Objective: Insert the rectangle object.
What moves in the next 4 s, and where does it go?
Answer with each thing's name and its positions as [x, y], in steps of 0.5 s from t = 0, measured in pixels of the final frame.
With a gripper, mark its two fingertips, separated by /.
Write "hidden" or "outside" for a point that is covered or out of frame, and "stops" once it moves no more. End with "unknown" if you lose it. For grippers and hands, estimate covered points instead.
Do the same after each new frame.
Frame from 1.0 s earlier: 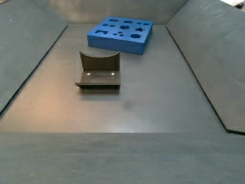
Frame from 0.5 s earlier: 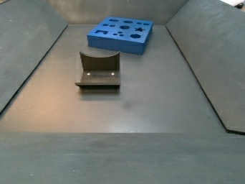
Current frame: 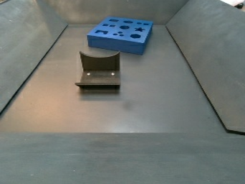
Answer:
light blue rectangular block: hidden hidden hidden hidden [122, 1] [121, 4] [118, 8] [115, 8] [113, 8]
robot gripper: outside outside outside outside outside outside [116, 8]/[119, 6] [113, 7]/[116, 5] [111, 7]/[115, 5]

